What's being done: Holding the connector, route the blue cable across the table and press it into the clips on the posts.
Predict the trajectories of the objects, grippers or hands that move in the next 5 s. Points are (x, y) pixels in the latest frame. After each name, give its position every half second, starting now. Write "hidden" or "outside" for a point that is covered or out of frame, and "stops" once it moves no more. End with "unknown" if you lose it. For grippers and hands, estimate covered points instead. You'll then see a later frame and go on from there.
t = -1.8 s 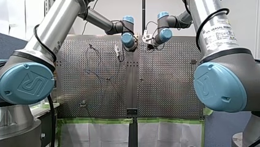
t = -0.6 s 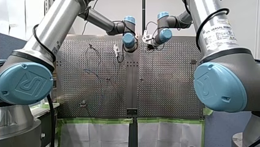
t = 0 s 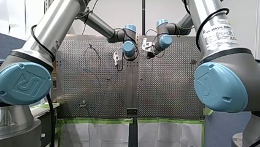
blue cable: (104, 78) (104, 78) (105, 79) (106, 79) (107, 80) (107, 81) (108, 82) (110, 84) (113, 87) stops
robot's left gripper: (132, 57) (132, 64) (131, 74) (132, 80) (135, 81) (135, 79) (135, 81) (134, 83) (135, 78) stops
robot's right gripper: (148, 56) (150, 64) (152, 72) (152, 75) (154, 79) (156, 79) (157, 79) (159, 79) (161, 79) stops

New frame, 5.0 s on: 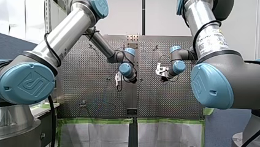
blue cable: (114, 89) (115, 88) (116, 88) (116, 87) (117, 87) (117, 86) (117, 86) (118, 86) (118, 85) (118, 84) (118, 81)
robot's left gripper: (135, 79) (139, 75) (146, 68) (153, 75) (154, 80) (153, 79) (154, 70) (156, 77) (156, 81) (154, 76) (153, 63)
robot's right gripper: (163, 79) (163, 79) (166, 72) (169, 72) (167, 72) (167, 72) (167, 72) (167, 72) (167, 71) (167, 65) (167, 54)

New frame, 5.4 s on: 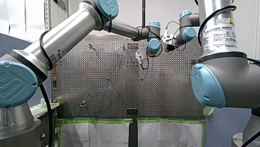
robot's left gripper: (152, 53) (151, 50) (151, 49) (148, 50) (147, 53) (148, 54) (150, 52) (150, 44) (147, 36) (150, 25) (155, 20)
robot's right gripper: (167, 49) (167, 46) (167, 45) (169, 45) (171, 46) (172, 47) (172, 47) (172, 47) stops

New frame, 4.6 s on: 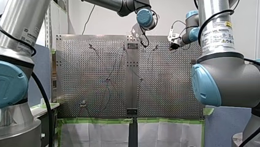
robot's left gripper: (151, 23) (154, 22) (154, 40) (153, 50) (149, 56) (141, 63) (135, 72) (128, 80) (123, 86) stops

